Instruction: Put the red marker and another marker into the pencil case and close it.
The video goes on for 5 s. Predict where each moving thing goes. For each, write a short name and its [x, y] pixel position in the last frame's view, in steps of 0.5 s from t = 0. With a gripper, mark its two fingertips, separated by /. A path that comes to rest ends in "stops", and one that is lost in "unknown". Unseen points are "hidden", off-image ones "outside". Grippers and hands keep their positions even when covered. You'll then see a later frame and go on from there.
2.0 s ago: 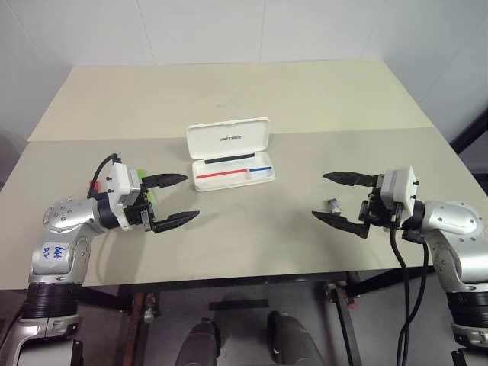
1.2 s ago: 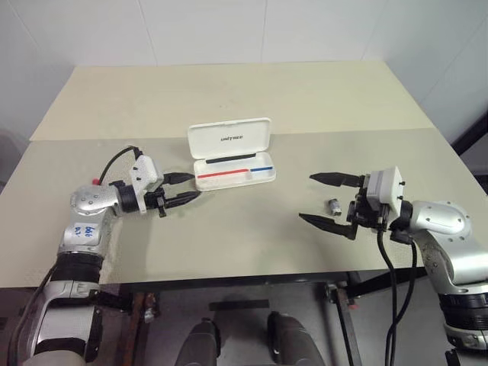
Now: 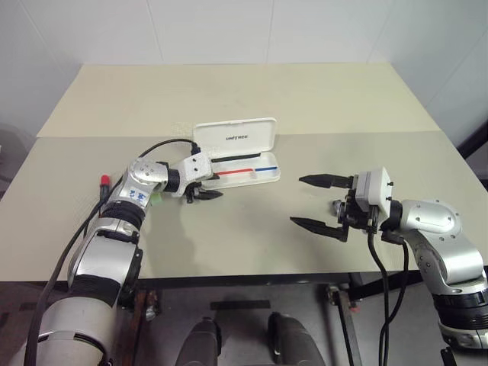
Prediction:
white pencil case: [233, 155] [238, 154] [240, 168] [243, 186] [248, 188] stops
red-capped black marker: [101, 199] [101, 199] [101, 199] [101, 199] [101, 199] [101, 199] [101, 199] [101, 199] [101, 199] [103, 197] [135, 165]
left gripper: [220, 177]/[223, 194] [223, 181]/[225, 189] [220, 196]/[222, 203] [219, 214]/[220, 222] [228, 216]/[227, 234] [227, 203]/[231, 236] [178, 192]/[201, 215] [95, 204]/[132, 206] [77, 211]/[104, 206] [98, 206]/[108, 203] [129, 179]/[138, 180]
right gripper: [298, 179]/[290, 218] [298, 175]/[288, 214] [293, 174]/[283, 213] [285, 178]/[276, 217] [281, 179]/[271, 218] [280, 179]/[271, 218] [276, 183]/[269, 222] [272, 187]/[268, 226] stops

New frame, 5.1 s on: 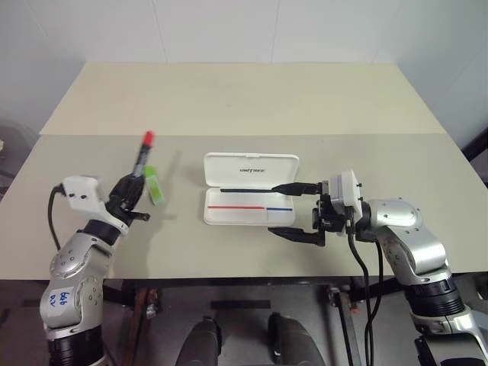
red-capped black marker: [142, 159] [201, 173] [244, 190] [267, 197] [256, 195] [244, 196] stops
left gripper: [135, 174]/[144, 175] [187, 180]/[193, 188] [228, 188]/[231, 198] [252, 192]/[253, 203] [243, 188]/[245, 200] [234, 184]/[236, 203] [233, 182]/[239, 215] [193, 187]/[215, 211] [141, 180]/[177, 185] stops
right gripper: [271, 189]/[267, 229] [286, 189]/[277, 227] [306, 190]/[290, 227] [319, 192]/[299, 227] [319, 191]/[299, 226] [315, 188]/[295, 224] [310, 189]/[292, 224] [299, 190]/[285, 224] [294, 188]/[281, 224] stops

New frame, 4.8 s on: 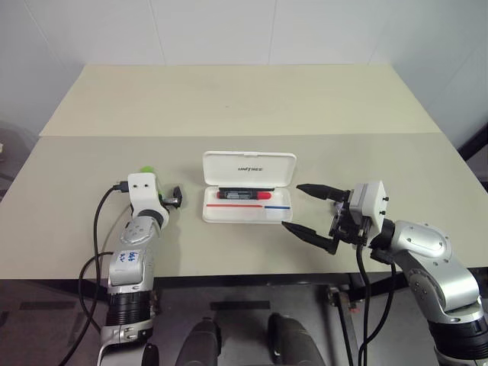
green highlighter: [152, 185] [155, 181] [163, 171] [202, 186] [241, 202] [238, 206] [236, 211] stops
small grey eraser: [340, 208] [340, 208] [340, 208] [340, 208] [340, 208] [340, 208] [340, 208] [340, 208] [340, 208] [340, 208] [322, 207]
left gripper: [140, 183]/[178, 186] [147, 184]/[168, 184] [158, 176]/[170, 175] [195, 186]/[204, 194] [232, 196]/[237, 213] [232, 199]/[236, 215] [231, 202]/[234, 220] [232, 195]/[235, 226] [233, 194]/[238, 229] [219, 180]/[225, 217] [214, 178]/[220, 215]
right gripper: [296, 186]/[281, 222] [296, 184]/[281, 220] [299, 182]/[284, 218] [316, 183]/[298, 218] [333, 184]/[313, 218] [333, 186]/[312, 220] [333, 184]/[311, 218] [330, 184]/[309, 217] [339, 190]/[312, 211] [353, 201]/[323, 206] [329, 203]/[308, 207]

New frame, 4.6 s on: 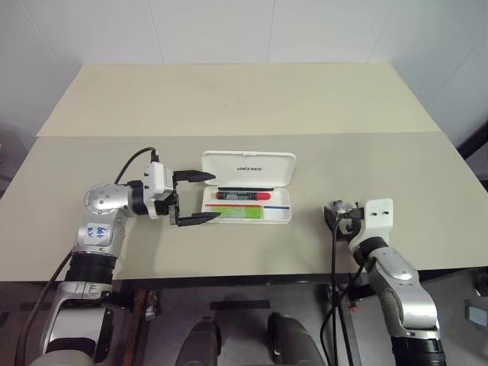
small grey eraser: [340, 208] [317, 207] [294, 206] [272, 207] [272, 209] [271, 210] [271, 210] [271, 210] [271, 210] [276, 210] [276, 210]
left gripper: [216, 177]/[221, 213] [214, 178]/[219, 215] [212, 179]/[217, 217] [214, 181]/[220, 219] [213, 182]/[220, 219] [213, 183]/[220, 220] [213, 183]/[220, 220] [195, 191]/[199, 210] [168, 172]/[169, 175] [187, 159]/[188, 162] [217, 148]/[219, 151]
right gripper: [356, 203]/[325, 206] [322, 203]/[303, 207] [289, 202]/[282, 208] [262, 205]/[261, 211] [262, 202]/[261, 212] [262, 200]/[261, 212] [267, 185]/[263, 217] [313, 182]/[305, 218] [321, 179]/[310, 215] [321, 179]/[307, 215] [319, 181]/[303, 217]

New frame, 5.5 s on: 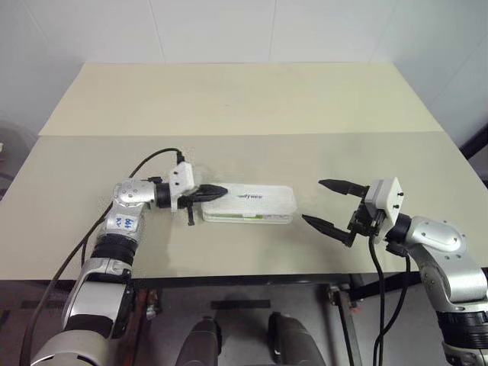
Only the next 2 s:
left gripper: [227, 189]/[227, 192] [242, 198]/[243, 201] [225, 193]/[229, 205] [201, 186]/[211, 208] [181, 180]/[197, 210]

